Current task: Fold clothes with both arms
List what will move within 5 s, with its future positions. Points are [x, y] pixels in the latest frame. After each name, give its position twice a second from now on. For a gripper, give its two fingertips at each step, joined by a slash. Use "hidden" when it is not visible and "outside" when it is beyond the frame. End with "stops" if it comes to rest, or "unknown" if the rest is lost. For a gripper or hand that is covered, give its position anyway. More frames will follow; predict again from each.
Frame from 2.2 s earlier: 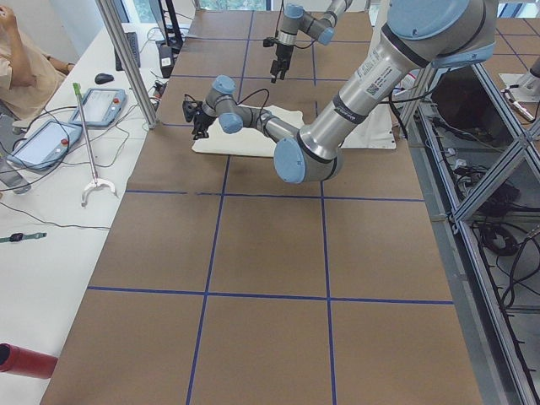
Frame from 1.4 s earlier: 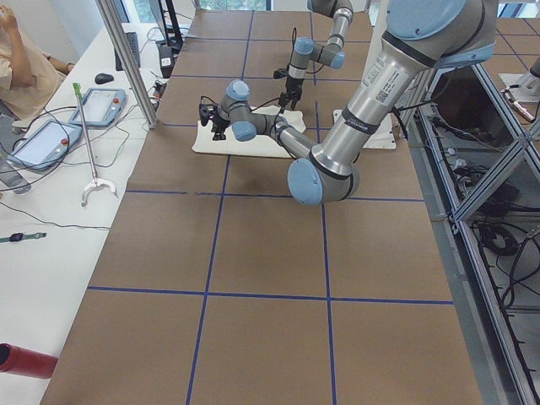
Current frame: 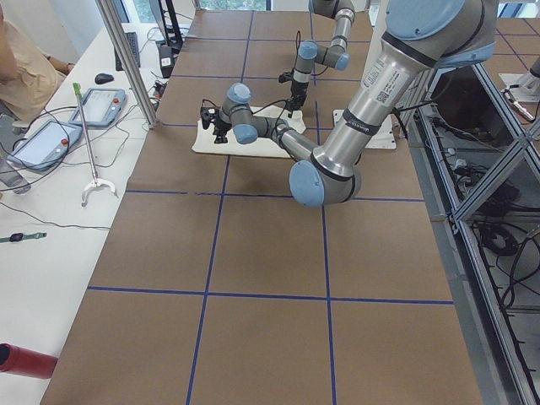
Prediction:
cream cloth garment: [251, 132] [251, 132] [251, 131] [253, 128] [254, 127] [254, 127] [254, 126] [253, 124] [254, 122] [261, 118] [269, 115]
robot's left gripper: [216, 143]/[215, 135] [217, 142]/[216, 134] [243, 140]/[241, 131] [281, 153]/[277, 142] [300, 156]/[295, 146] [304, 153]/[301, 147] [304, 142]/[304, 142] [304, 127]/[304, 126] [299, 107]/[299, 107] [300, 93]/[300, 92] [304, 91]/[304, 91]
robot's right gripper: [290, 119]/[296, 116] [292, 116]/[293, 115] [294, 110]/[294, 110] [296, 106]/[296, 106] [296, 106]/[297, 106] [296, 106]/[297, 106] [296, 105]/[296, 105] [297, 101]/[298, 101] [295, 98]/[296, 97] [293, 85]/[293, 85] [305, 70]/[306, 69]

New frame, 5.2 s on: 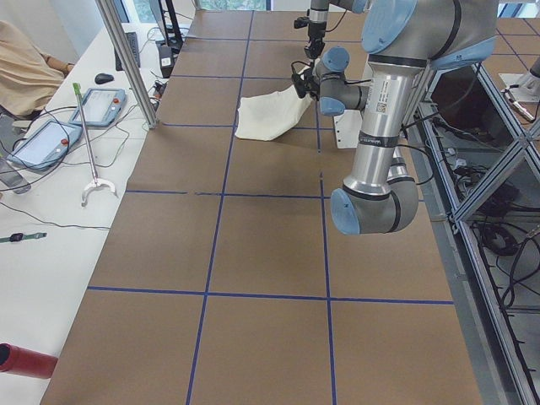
cream cloth garment: [272, 113] [269, 113] [266, 114] [263, 114] [260, 114] [258, 113] stops
robot's left gripper: [306, 92]/[306, 92] [303, 98]/[303, 98] [278, 108]/[278, 107] [257, 120]/[257, 120] [242, 124]/[242, 124] [231, 130]/[231, 127] [235, 136]/[235, 133] [230, 152]/[230, 148] [217, 181]/[218, 177] [195, 221]/[198, 216] [195, 236]/[198, 231]
robot's right gripper: [312, 68]/[312, 68] [310, 69]/[311, 68] [279, 77]/[280, 77] [261, 88]/[262, 87] [251, 94]/[252, 94] [249, 96]/[250, 96] [239, 90]/[244, 88] [230, 63]/[240, 59] [236, 44]/[243, 38] [246, 23]/[249, 17] [250, 21]/[251, 14]

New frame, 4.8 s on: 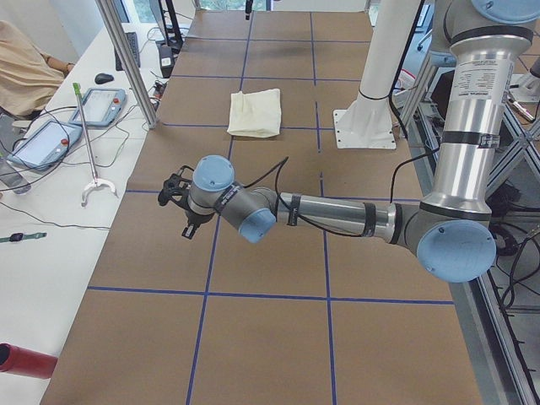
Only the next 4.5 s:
robot's left gripper: [191, 237]/[194, 232] [206, 235]/[209, 229] [216, 244]/[229, 220] [225, 247]/[238, 221] [216, 236]/[230, 211] [219, 237]/[232, 213] [228, 254]/[239, 228] [236, 274]/[243, 246] [239, 295]/[244, 264] [235, 293]/[241, 261]
robot's right gripper: [250, 21]/[251, 14] [251, 21]/[252, 14] [252, 21]/[253, 14] [256, 21]/[257, 14] [261, 19]/[262, 13] stops

